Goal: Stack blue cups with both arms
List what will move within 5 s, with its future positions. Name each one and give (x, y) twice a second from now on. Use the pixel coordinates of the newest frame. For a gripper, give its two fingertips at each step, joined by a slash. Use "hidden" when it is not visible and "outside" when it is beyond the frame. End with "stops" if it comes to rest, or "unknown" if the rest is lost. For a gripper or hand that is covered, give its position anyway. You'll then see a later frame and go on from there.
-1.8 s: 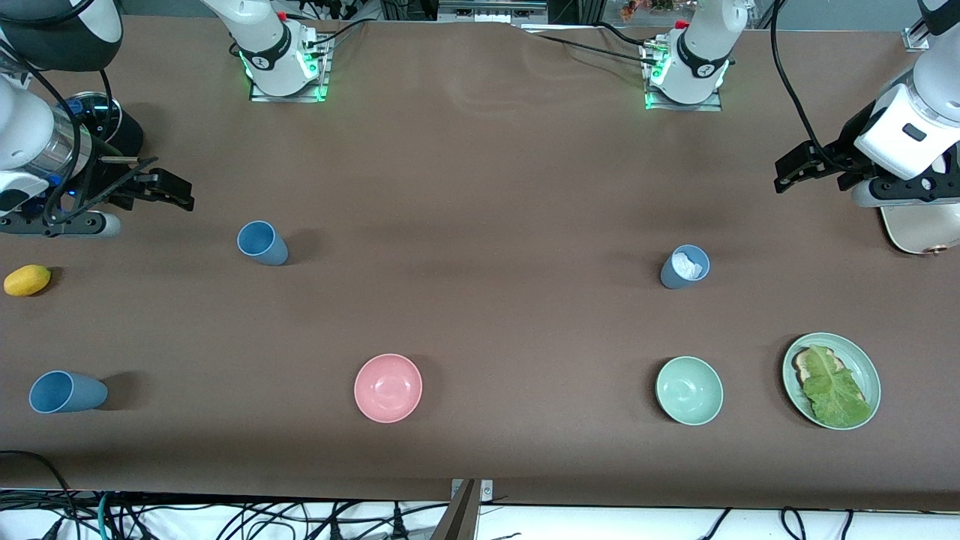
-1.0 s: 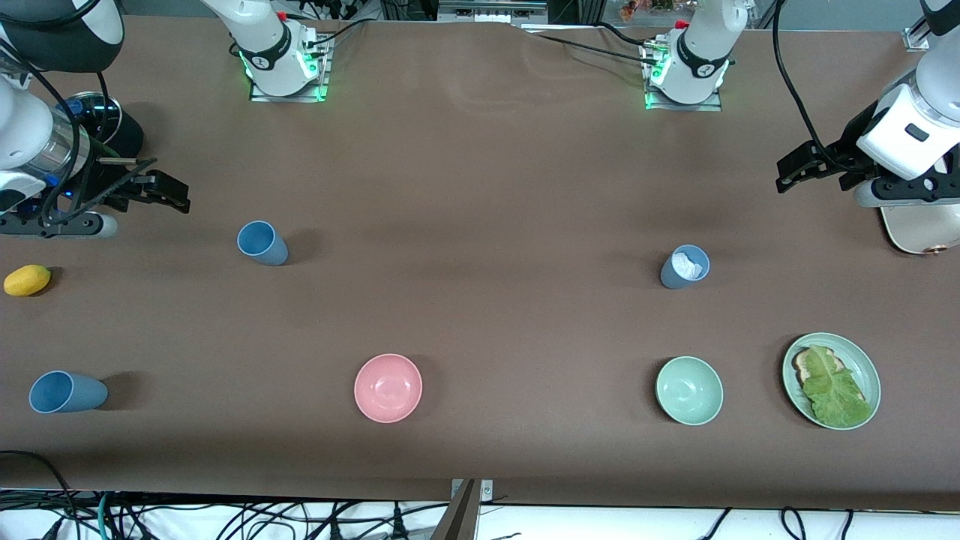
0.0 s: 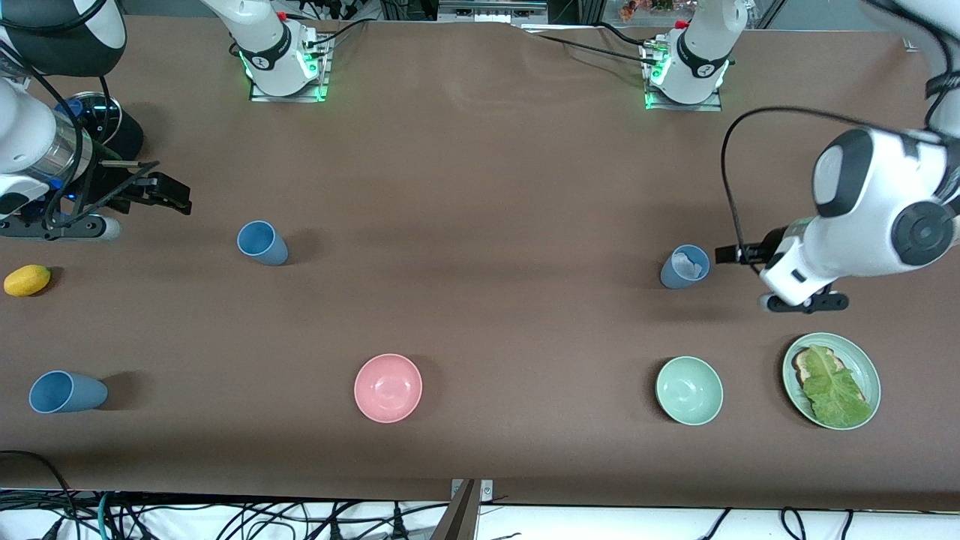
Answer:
blue cup with white inside: (684, 267) (684, 267) (684, 267) (640, 268) (589, 268) (553, 269) (534, 269) (516, 270) stops
robot's left gripper: (720, 256)/(767, 255) (688, 266)/(728, 266) (693, 266)/(708, 267) (697, 273)/(700, 273) (621, 265)/(624, 265) (553, 271)/(556, 271) (536, 266)/(538, 266) (529, 265)/(536, 264) (519, 262)/(555, 259) (562, 253)/(611, 246) (645, 268)/(698, 262)
robot's right gripper: (132, 209)/(188, 210) (132, 209)/(188, 210) (132, 209)/(188, 210) (135, 211)/(190, 212) (135, 211)/(190, 212) (135, 211)/(190, 212) (135, 212)/(190, 213) (135, 213)/(190, 214) (148, 218)/(201, 219) (197, 229)/(242, 230) (231, 218)/(274, 221)

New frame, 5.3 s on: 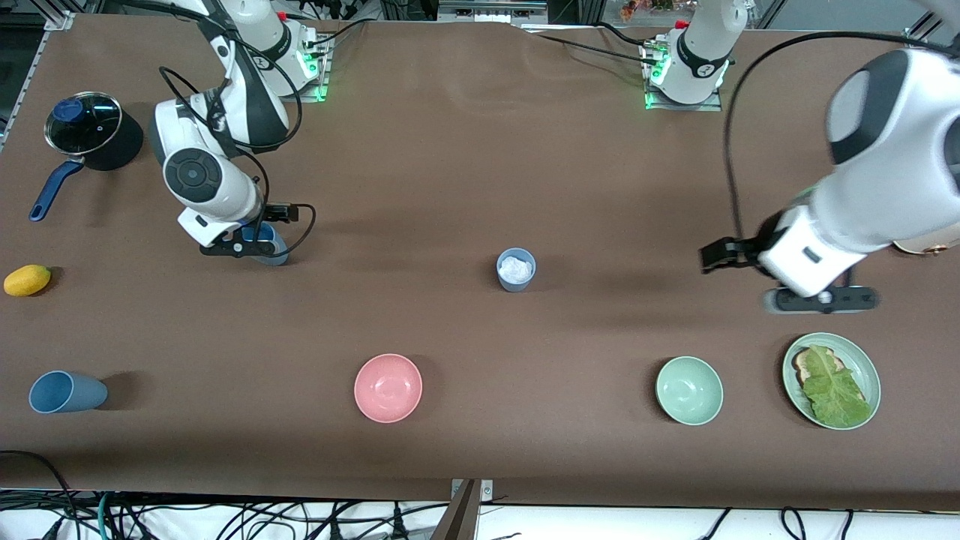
blue cup: (262, 243) (265, 246) (266, 249) (263, 253) (321, 247) (412, 245) (489, 247) (509, 254) (513, 258) stops
robot's left gripper: (707, 266)/(762, 266) (798, 233)/(857, 231) (808, 226)/(867, 222) stops
robot's right gripper: (242, 219)/(286, 220) (251, 230)/(294, 230) (265, 235)/(285, 235) (274, 241)/(276, 241) (322, 231)/(325, 231) (429, 226)/(431, 226) (504, 234)/(506, 234) (518, 235)/(521, 235) (518, 241)/(521, 241) stops

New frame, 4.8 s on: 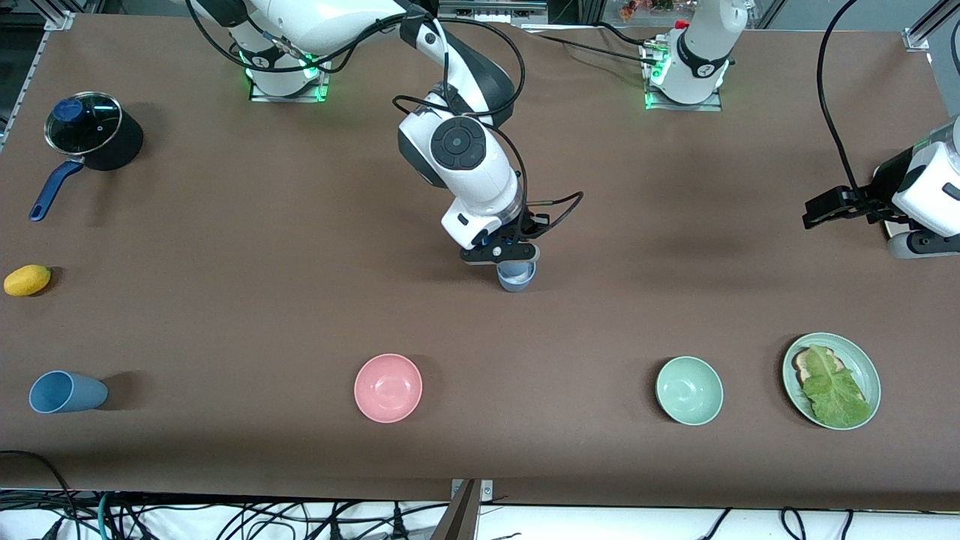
robot's right gripper: (523, 241)/(526, 240) (525, 244)/(527, 244) (523, 245)/(527, 245) (510, 246)/(539, 245) (488, 246)/(533, 244) (382, 262)/(429, 255) (284, 281)/(332, 278) (266, 270)/(316, 269) (224, 261)/(273, 260) (149, 219)/(203, 218) (112, 194)/(170, 193)

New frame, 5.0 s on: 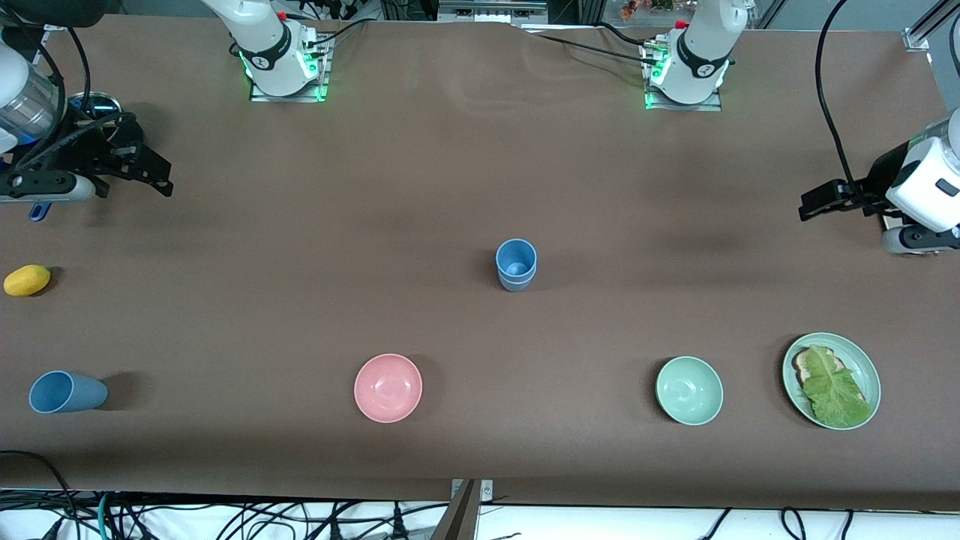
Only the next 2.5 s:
robot's left gripper: (804, 214)/(862, 210) (806, 190)/(867, 187) (798, 190)/(858, 190) stops

